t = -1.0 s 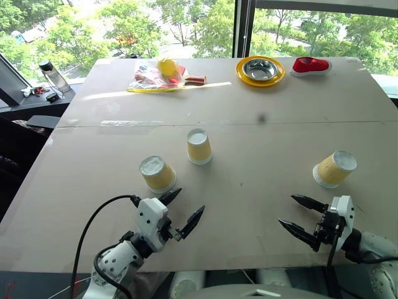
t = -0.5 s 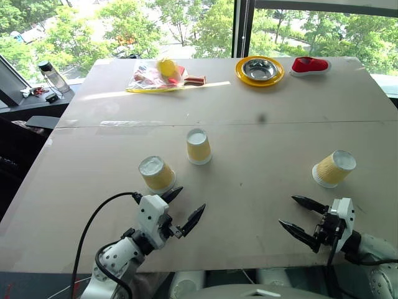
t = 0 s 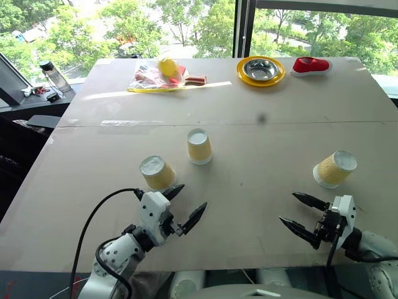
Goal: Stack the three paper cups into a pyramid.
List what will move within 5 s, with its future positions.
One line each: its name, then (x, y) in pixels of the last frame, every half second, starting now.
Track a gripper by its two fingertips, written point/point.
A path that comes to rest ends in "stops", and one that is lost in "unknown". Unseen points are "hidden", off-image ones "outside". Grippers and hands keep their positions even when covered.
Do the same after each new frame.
yellow paper cup: (334, 169) (332, 168) (329, 167) (325, 165) (306, 156) (256, 138) (255, 144) (255, 148) stops
yellow paper cup: (199, 146) (197, 147) (194, 148) (194, 148) (194, 148) (194, 148) (194, 148) (194, 148) (194, 148) (198, 147) (210, 146)
left gripper: (185, 184)/(207, 202) (221, 161)/(236, 191) (233, 154)/(244, 188) (230, 153)/(243, 187) (223, 150)/(240, 181) (201, 141)/(227, 159) (197, 137)/(224, 154) (192, 135)/(219, 149) (184, 135)/(210, 142) (189, 134)/(214, 139) (202, 133)/(225, 139)
right gripper: (279, 216)/(292, 193) (307, 189)/(334, 177) (321, 163)/(352, 159) (315, 156)/(343, 152) (297, 148)/(320, 143) (245, 132)/(263, 122) (242, 140)/(262, 126) (250, 145)/(271, 129) (269, 166)/(288, 143) (273, 175)/(293, 151) (275, 175)/(294, 150)

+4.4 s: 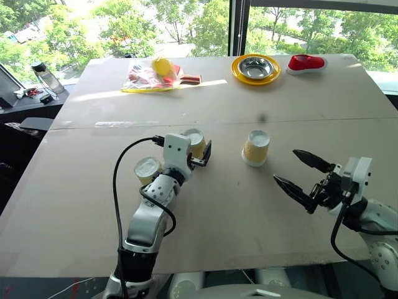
yellow paper cup: (195, 147) (208, 146) (220, 145) (230, 145) (232, 145) (234, 146) (235, 147) (235, 147) (235, 147) (231, 147) (231, 147)
yellow paper cup: (152, 176) (153, 176) (154, 175) (154, 174) (156, 174) (157, 173) (159, 172) (155, 169) (164, 139) (240, 103) (249, 117)
left gripper: (186, 134)/(211, 140) (199, 133)/(223, 139) (212, 132)/(234, 139) (223, 131)/(243, 138) (188, 147)/(214, 151) (153, 163)/(185, 164) (127, 174)/(162, 174) (136, 163)/(165, 162) (149, 130)/(174, 130) (233, 87)/(251, 98) (248, 100)/(262, 117)
right gripper: (273, 175)/(292, 151) (274, 175)/(294, 151) (276, 175)/(296, 150) (277, 173)/(298, 149) (273, 178)/(290, 151) (270, 183)/(283, 153) (266, 191)/(275, 157) (266, 190)/(276, 157) (267, 186)/(280, 155) (277, 178)/(294, 150) (281, 170)/(303, 146)

